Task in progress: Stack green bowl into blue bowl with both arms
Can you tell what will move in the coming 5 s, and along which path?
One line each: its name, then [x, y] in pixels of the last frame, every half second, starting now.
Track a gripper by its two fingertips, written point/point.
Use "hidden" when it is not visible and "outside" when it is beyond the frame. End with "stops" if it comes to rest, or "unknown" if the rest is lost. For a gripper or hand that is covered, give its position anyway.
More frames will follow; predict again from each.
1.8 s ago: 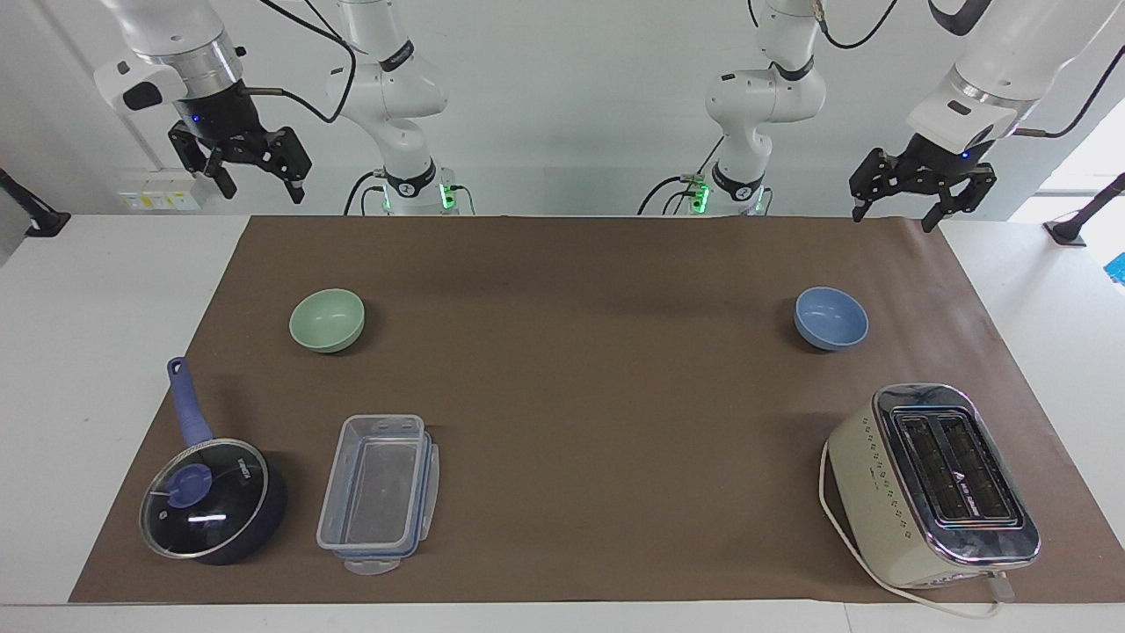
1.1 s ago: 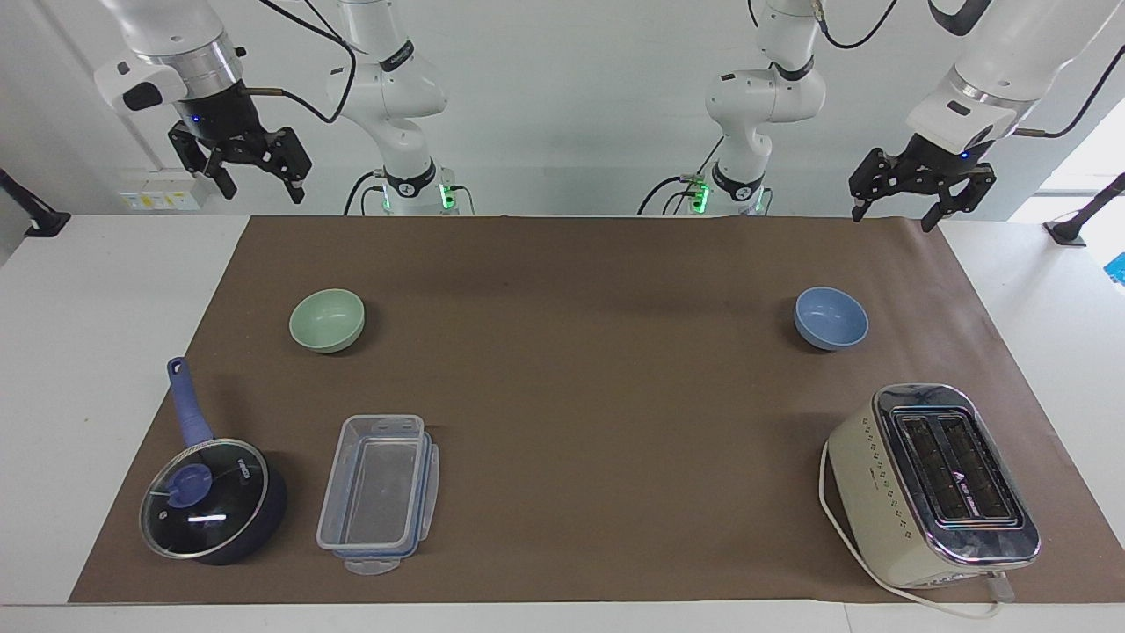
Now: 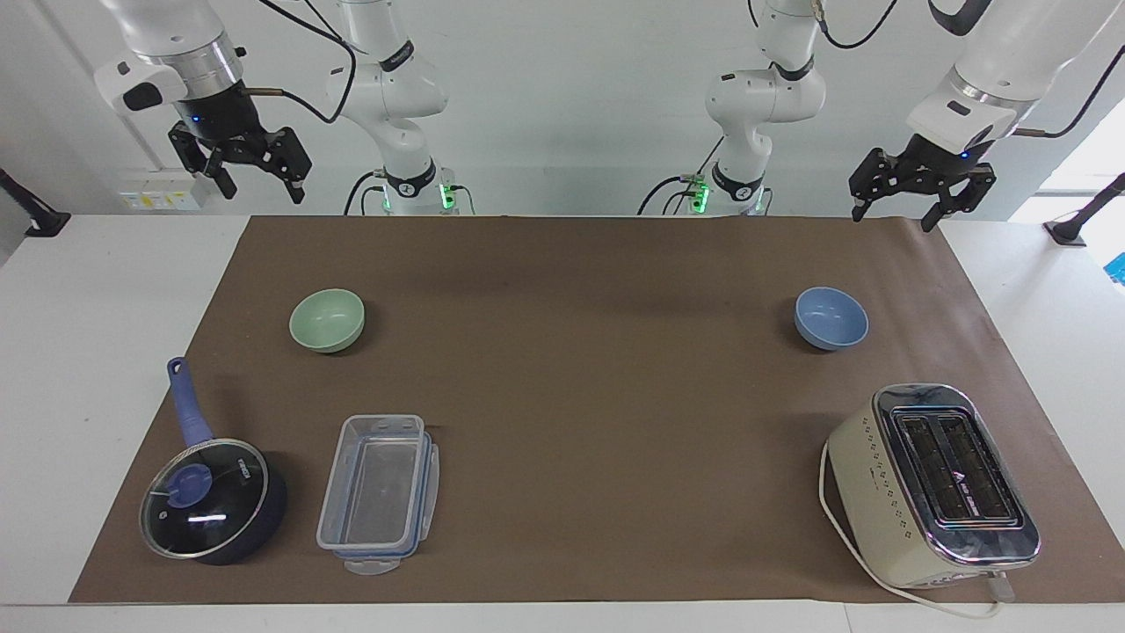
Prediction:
blue bowl: [831, 318] [831, 318] [831, 318] [831, 318] [831, 318] [831, 318] [831, 318] [831, 318] [822, 310] [770, 313] [674, 313]
robot's left gripper: [860, 217]/[925, 226] [860, 217]/[925, 226] [860, 217]/[925, 226] [860, 217]/[925, 226] [857, 217]/[921, 225] [883, 262]/[939, 267] [864, 293]/[912, 298] [840, 308]/[878, 312] [848, 316]/[852, 316] [812, 319]/[814, 319] [704, 321]/[706, 321]

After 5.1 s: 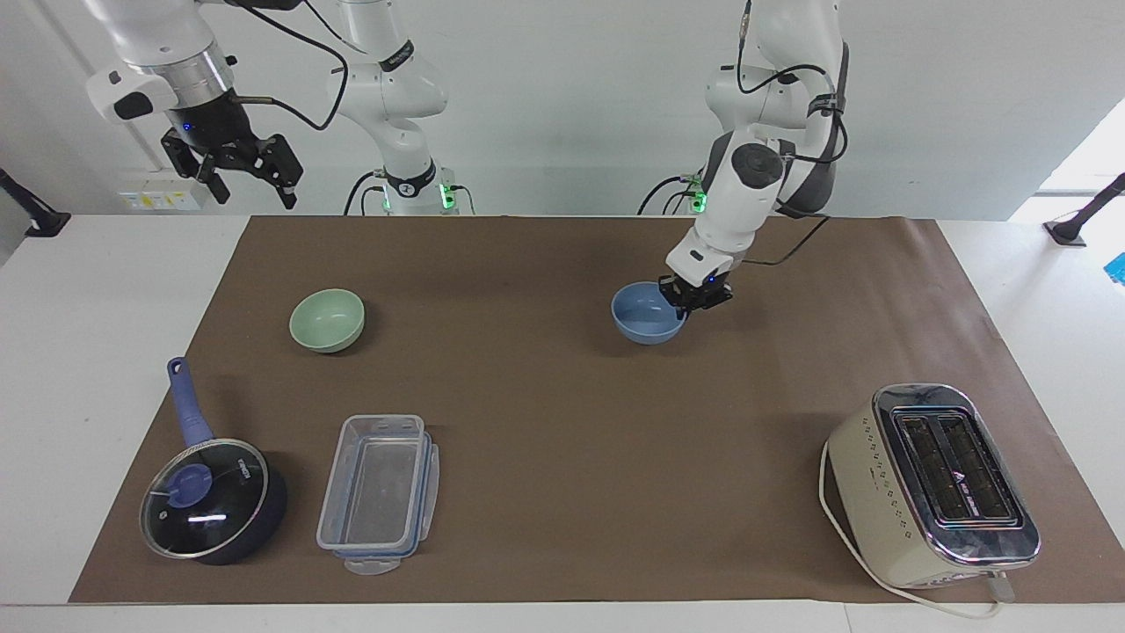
green bowl: [327, 320] [327, 320] [327, 320] [327, 320] [327, 320] [329, 323] [327, 316] [369, 296] [476, 286] [566, 293] [603, 306]
blue bowl: [649, 313] [608, 318] stops
robot's left gripper: [681, 319]/[683, 319] [633, 323]/[636, 323] [619, 324]/[644, 326] [680, 312]/[731, 317] [820, 252]/[882, 259] [865, 236]/[929, 243] [871, 235]/[936, 241] [867, 226]/[930, 233] stops
robot's right gripper: [227, 199]/[290, 204] [239, 260]/[300, 260] [253, 322]/[308, 317] [269, 334]/[318, 324] [282, 335]/[320, 327] [295, 334]/[298, 333] [291, 327]/[294, 326] [327, 305]/[331, 305] [435, 292]/[438, 291] [531, 297]/[534, 297] [569, 306]/[572, 307]

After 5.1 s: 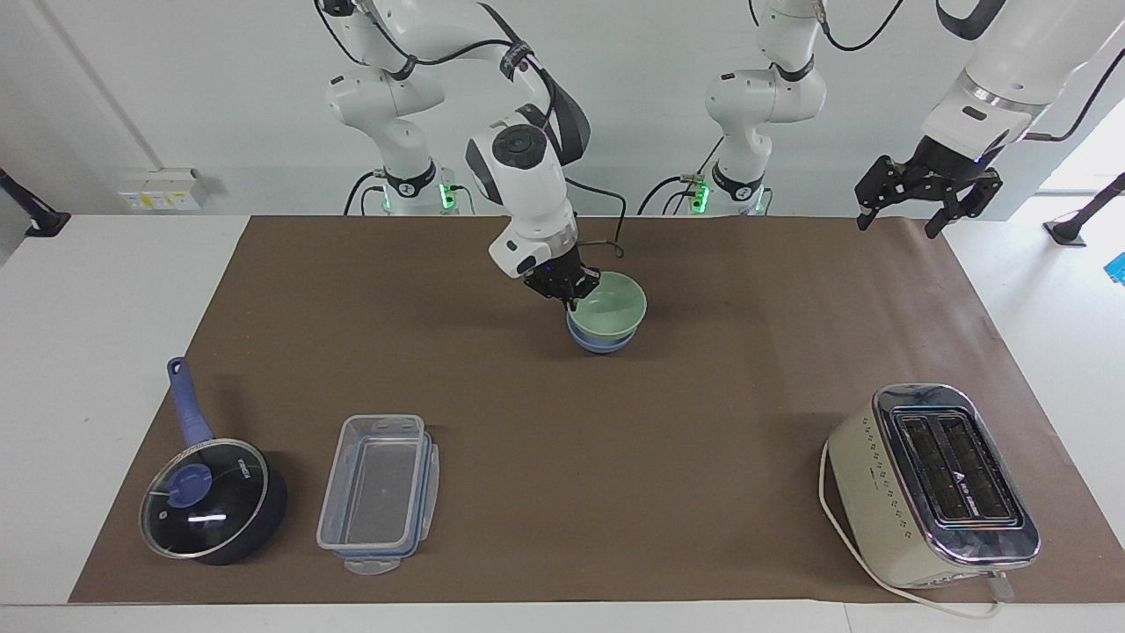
robot's right gripper: [570, 307]/[573, 307] [569, 309]/[571, 309] [569, 309]/[572, 309] [569, 310]/[571, 310] [568, 311]/[572, 311] [564, 311]/[580, 311] [511, 320]/[561, 322] [424, 308]/[481, 314] [369, 239]/[428, 248] [272, 197]/[334, 206] [238, 193]/[300, 198]

